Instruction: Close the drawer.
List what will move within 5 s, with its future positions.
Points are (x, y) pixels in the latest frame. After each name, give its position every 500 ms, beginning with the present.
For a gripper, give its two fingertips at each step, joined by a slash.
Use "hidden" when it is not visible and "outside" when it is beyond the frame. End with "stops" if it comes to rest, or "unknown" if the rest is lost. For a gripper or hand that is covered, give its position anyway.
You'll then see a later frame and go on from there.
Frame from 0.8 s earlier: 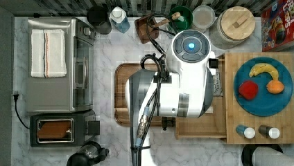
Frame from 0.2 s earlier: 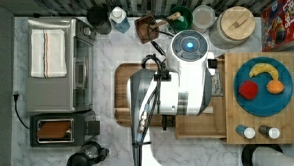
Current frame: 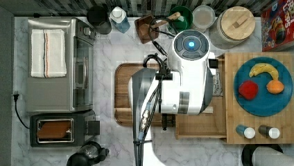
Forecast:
wooden drawer with black handle: (201, 98) (201, 98) (201, 98) (201, 98) (201, 98) (201, 98) (201, 98) (202, 98) (206, 98) (215, 98) (227, 98)
bag of chips: (203, 85) (203, 85) (203, 85) (203, 85) (203, 85) (203, 85) (203, 85) (204, 85) (208, 85) (217, 85) (228, 85)
flat beige packet: (200, 109) (200, 109) (200, 109) (200, 109) (200, 109) (200, 109) (200, 109) (202, 109) (206, 109) (215, 109) (226, 109)
gripper: (180, 80)/(175, 76) (184, 85)/(168, 73) (171, 87)/(150, 78) (151, 80)/(135, 76) (139, 93)/(134, 93) (145, 91)/(141, 91) (151, 94)/(148, 94) (161, 96)/(158, 96) (167, 90)/(163, 90) (177, 90)/(173, 91) (188, 92)/(185, 92)

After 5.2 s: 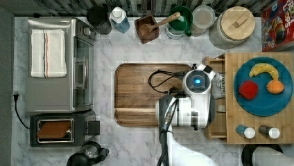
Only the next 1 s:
wooden drawer with black handle: (232, 98) (248, 98) (249, 98)
gripper: (194, 91)/(191, 92) (211, 91)/(208, 91) (212, 91)/(208, 91)

